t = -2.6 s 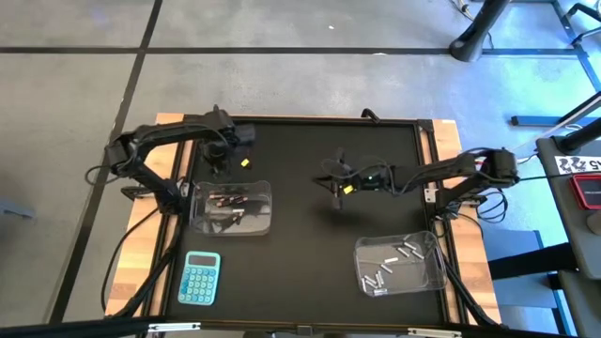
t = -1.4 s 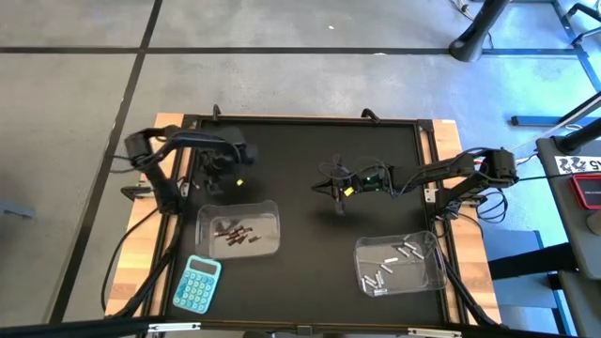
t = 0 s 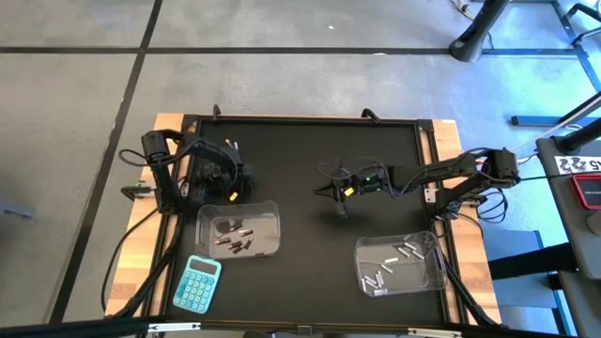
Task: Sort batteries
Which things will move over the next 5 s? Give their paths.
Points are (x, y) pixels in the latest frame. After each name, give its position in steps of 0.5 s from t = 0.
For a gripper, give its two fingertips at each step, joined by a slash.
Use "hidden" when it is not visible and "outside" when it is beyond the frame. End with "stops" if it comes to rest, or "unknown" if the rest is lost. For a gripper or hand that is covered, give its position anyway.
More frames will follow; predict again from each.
left gripper: (211, 196)/(218, 196) (229, 200)/(235, 200) (248, 204)/(253, 203) (266, 208)/(270, 207) (245, 230)/(248, 227) (224, 241)/(226, 236) (224, 241)/(227, 229) (225, 238)/(230, 226) (234, 194)/(243, 189) (228, 160)/(240, 159) (225, 146)/(237, 146)
right gripper: (314, 193)/(314, 191) (319, 188)/(319, 186) (325, 183)/(325, 181) (331, 178)/(331, 176) (323, 182)/(323, 180) (318, 185)/(318, 182) stops

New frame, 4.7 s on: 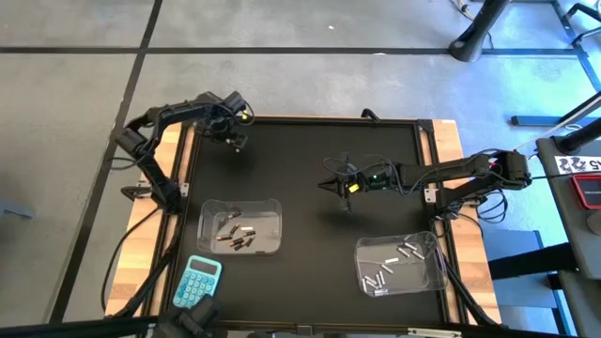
copper-black battery: (230, 144) (230, 144) hidden hidden hidden hidden hidden hidden (237, 232) stops
left gripper: (225, 146)/(239, 147) (225, 146)/(236, 146) (224, 143)/(230, 142) (226, 169)/(230, 168) (230, 204)/(234, 202) (232, 233)/(239, 230) (237, 232)/(245, 228) (242, 230)/(252, 225) (245, 221)/(257, 216) (238, 183)/(249, 179) (233, 151)/(242, 148)

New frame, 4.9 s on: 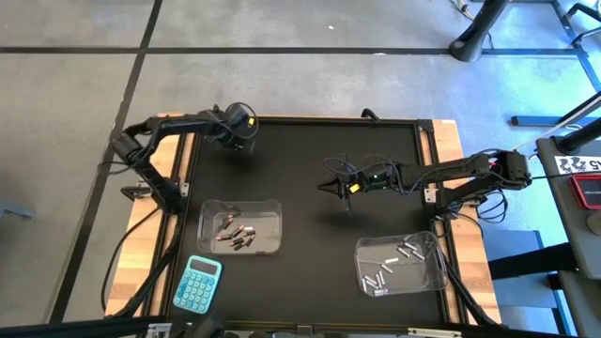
white battery: hidden hidden hidden hidden (331, 184) (328, 185) (332, 182) (335, 178) hidden hidden (375, 274)
left gripper: (232, 150)/(242, 147) (244, 155)/(249, 153) (294, 165)/(298, 162) (332, 186)/(333, 181) (321, 185)/(323, 174) (286, 172)/(290, 161) (271, 185)/(269, 174) (271, 186)/(267, 175) (273, 181)/(269, 169) stops
right gripper: (316, 188)/(316, 185) (322, 190)/(322, 187) (345, 187)/(345, 184) (346, 187)/(346, 184) (342, 191)/(343, 183) (329, 194)/(329, 181) (332, 185)/(333, 179) (347, 207)/(348, 202) (370, 253)/(369, 248) (381, 267)/(378, 262) (380, 267)/(376, 256)

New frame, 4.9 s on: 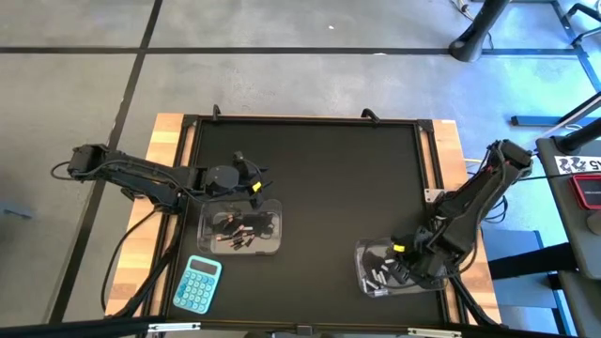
clear bin of white batteries: (400, 264) (400, 264) (400, 264) (394, 247) (350, 196) (342, 166) (344, 144) (338, 142) stops
white battery: (375, 274) (375, 274) (375, 274) (374, 265) hidden (325, 144) (331, 137) stops
left gripper: (273, 181)/(269, 169) (273, 180)/(269, 168) (270, 191)/(269, 175) (270, 191)/(269, 175) (270, 191)/(269, 175) (270, 189)/(269, 174) (275, 181)/(270, 169) (275, 180)/(270, 168) (273, 182)/(269, 170) (270, 183)/(266, 171) (255, 202)/(255, 190)
right gripper: (385, 269)/(380, 258) (367, 260)/(362, 250) (362, 270)/(357, 265) (354, 257)/(351, 253) (342, 228)/(342, 223) (340, 197)/(340, 193) (341, 175)/(341, 170) (336, 173)/(336, 168) (333, 172)/(333, 166) (330, 172)/(330, 161) (319, 187)/(318, 174)

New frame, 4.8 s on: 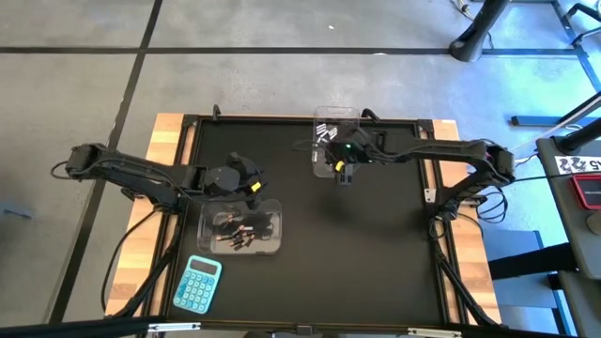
clear bin of copper-black batteries: (240, 227) (240, 227) (240, 227) (242, 227) (251, 217) (270, 188) (274, 180) (274, 180) (274, 180) (274, 167) (286, 146)
copper-black battery: (238, 231) (238, 231) (238, 231) (238, 231) (242, 225) (261, 196) (265, 189) (264, 188) (264, 188) (264, 175) (274, 153)
left gripper: (268, 184)/(264, 172) (236, 228)/(242, 217) (220, 232)/(226, 225) (209, 230)/(214, 226) (222, 200)/(226, 198) (251, 162)/(255, 161) (261, 154)/(268, 153) (256, 155)/(269, 150) (238, 185)/(246, 174) (232, 201)/(238, 189) (233, 205)/(238, 191)
right gripper: (327, 170)/(328, 157) (306, 212)/(304, 199) (308, 213)/(307, 200) (312, 214)/(310, 200) (320, 215)/(318, 201) (326, 215)/(323, 202) (320, 222)/(318, 208) (302, 219)/(300, 206) (287, 213)/(286, 205) (280, 199)/(280, 194) (284, 177)/(284, 172)

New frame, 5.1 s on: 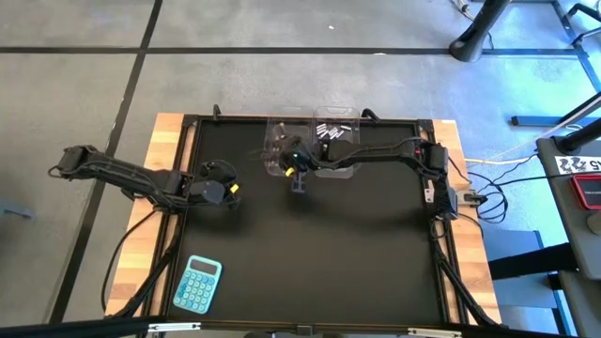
left gripper: (233, 205)/(239, 192) (234, 206)/(239, 192) (244, 195)/(247, 183) (253, 185)/(254, 174) (244, 168)/(242, 158) (230, 161)/(228, 152) (232, 169)/(230, 160) (237, 178)/(236, 170) stops
right gripper: (285, 172)/(285, 167) (288, 172)/(288, 166) (319, 170)/(320, 163) (349, 169)/(352, 160) (377, 171)/(378, 163) (384, 181)/(384, 173) (381, 189)/(380, 182) (379, 189)/(378, 181) (377, 185)/(377, 177) stops

